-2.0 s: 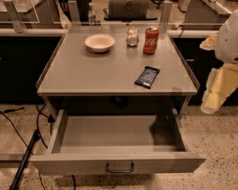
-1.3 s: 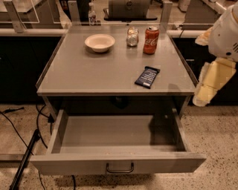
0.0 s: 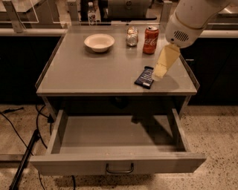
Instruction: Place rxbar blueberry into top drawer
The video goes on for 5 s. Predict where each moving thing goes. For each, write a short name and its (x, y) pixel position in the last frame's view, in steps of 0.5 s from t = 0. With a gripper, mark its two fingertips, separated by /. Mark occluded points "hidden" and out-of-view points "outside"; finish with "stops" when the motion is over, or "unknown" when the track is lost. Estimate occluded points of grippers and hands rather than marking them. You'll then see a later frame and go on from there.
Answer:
robot gripper: (156, 79)/(167, 33) (152, 80)/(163, 39) (154, 84)/(164, 44) (155, 88)/(164, 49) (153, 90)/(164, 51) (148, 89)/(161, 51) (144, 87)/(158, 51) (140, 86)/(155, 52) (138, 85)/(153, 53) (139, 85)/(153, 55) (140, 86)/(154, 57)

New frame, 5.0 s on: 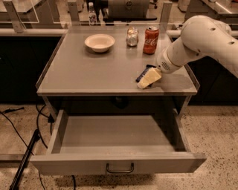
dark blue rxbar blueberry: (149, 76) (149, 76) (149, 75) (150, 73) (151, 71) (152, 69) (155, 66) (156, 74) (156, 76) (155, 76) (154, 77)
robot gripper: (140, 86)/(154, 57) (141, 87)/(154, 57) (144, 87)/(156, 58) (146, 83)/(155, 62) (149, 79)/(154, 66) (152, 75)/(155, 68) (157, 71)/(158, 67) (157, 79)/(159, 75) (157, 81)/(159, 77) stops

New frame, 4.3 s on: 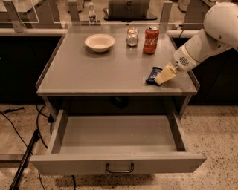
robot gripper: (157, 82)/(159, 78) (157, 82)/(158, 78) (156, 82)/(158, 78) (157, 81)/(158, 78) (155, 81)/(157, 78) (154, 82)/(155, 79) (151, 81)/(153, 78) (149, 81)/(151, 78) (148, 81)/(150, 78) (148, 81)/(150, 78) (149, 80)/(152, 74)

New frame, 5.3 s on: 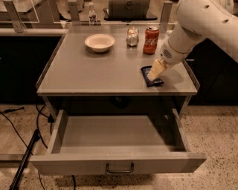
robot gripper: (150, 79)/(154, 71) (149, 77)/(156, 63) (147, 75)/(158, 56) (147, 76)/(161, 50) (147, 76)/(164, 44) (146, 77)/(163, 44) (144, 77)/(160, 47) (142, 77)/(156, 50) (143, 78)/(155, 53) (144, 79)/(157, 56) (145, 79)/(156, 60)

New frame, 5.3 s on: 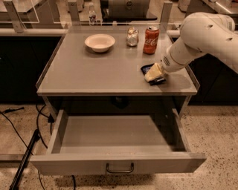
dark blue rxbar blueberry: (153, 74) (155, 73) (157, 71) (157, 69) (156, 71) (154, 78) (151, 82) (152, 84) (156, 82) (164, 82) (166, 87)
robot gripper: (147, 79)/(156, 64) (153, 77)/(157, 70) (156, 74)/(158, 70) (157, 71)/(159, 68) (158, 70)/(160, 67) (159, 74)/(160, 71) (158, 80)/(158, 77) (160, 81)/(159, 78) (164, 78)/(163, 75) (172, 76)/(171, 73) (174, 82)/(173, 79)

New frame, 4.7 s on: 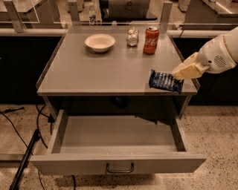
dark blue rxbar blueberry: (166, 82) (166, 90) (166, 99) (165, 107) (159, 115) (153, 118) (147, 123) (143, 127) (139, 129) (135, 129) (132, 131)
robot gripper: (175, 76)/(173, 73) (174, 85)/(173, 82) (173, 94)/(172, 91) (172, 102)/(171, 99) (167, 112)/(165, 109) (160, 115)/(158, 112) (153, 120)/(152, 117) (149, 124)/(148, 121) (145, 125)/(144, 122) (140, 126)/(139, 123) (137, 129)/(136, 126)

